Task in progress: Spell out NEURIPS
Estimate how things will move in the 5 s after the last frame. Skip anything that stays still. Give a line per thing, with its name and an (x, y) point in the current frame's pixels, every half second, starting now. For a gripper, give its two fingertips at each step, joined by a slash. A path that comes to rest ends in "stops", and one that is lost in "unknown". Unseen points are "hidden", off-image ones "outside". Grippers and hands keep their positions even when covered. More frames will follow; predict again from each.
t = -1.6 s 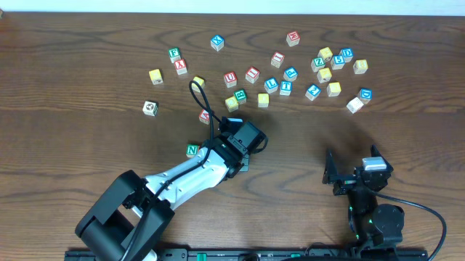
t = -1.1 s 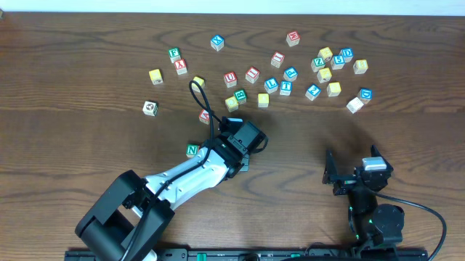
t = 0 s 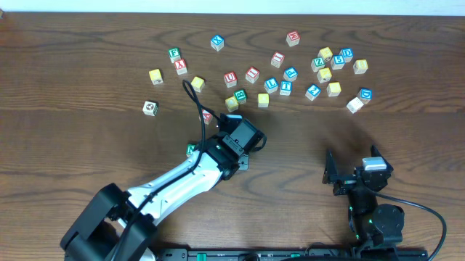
left gripper: (222, 153)/(237, 154) (220, 152)/(236, 153) (219, 151)/(235, 152) (218, 150)/(234, 151) (212, 146)/(228, 146) (147, 142)/(166, 143) (134, 145)/(155, 145) (132, 142)/(164, 143) (132, 136)/(175, 142) (136, 138)/(181, 149) (138, 139)/(184, 152)
right gripper: (328, 150)/(373, 145) (328, 150)/(373, 145) (328, 150)/(373, 145) (328, 150)/(373, 145) (328, 150)/(373, 145) (328, 150)/(373, 145) (328, 150)/(373, 145) (331, 150)/(376, 144) (331, 150)/(376, 144) (314, 155)/(359, 139) (308, 150)/(352, 124)

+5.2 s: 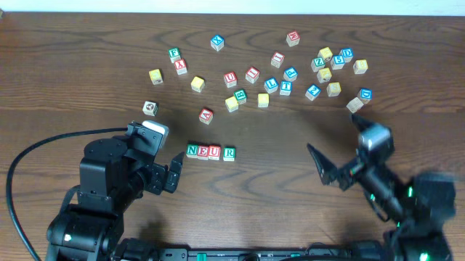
right gripper: (307, 144)/(352, 115) (285, 107)/(324, 78) (259, 81)/(292, 58) (245, 66)/(270, 51) (244, 64)/(267, 49) (243, 69)/(265, 56) (243, 74)/(263, 62) (244, 78)/(263, 66) (245, 79)/(261, 70) stops

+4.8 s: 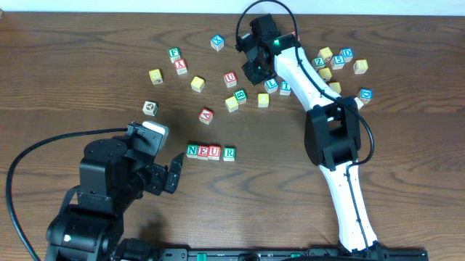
red I block: hidden hidden hidden (276, 97) (247, 130) hidden hidden hidden hidden hidden hidden
right gripper: (247, 78)/(258, 71) (252, 74)/(263, 67) (269, 64)/(281, 59) (270, 98)/(282, 94) (243, 136)/(255, 132) (252, 150)/(265, 148) (260, 160)/(272, 159) (252, 161)/(264, 159) (250, 163)/(263, 162) (248, 159)/(260, 159) (244, 156)/(256, 156)

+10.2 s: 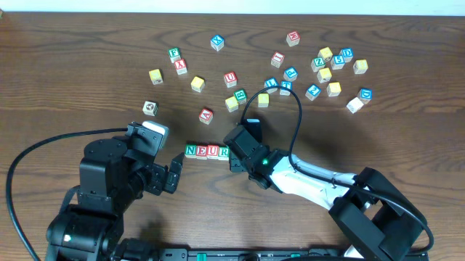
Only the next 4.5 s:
right gripper: (236, 154)/(248, 154) (236, 154)/(249, 154) (235, 155)/(250, 155) (236, 155)/(254, 155) (240, 152)/(258, 152) (247, 144)/(265, 144) (267, 116)/(286, 115) (292, 75)/(311, 74) (286, 70)/(304, 64) (284, 67)/(302, 57)

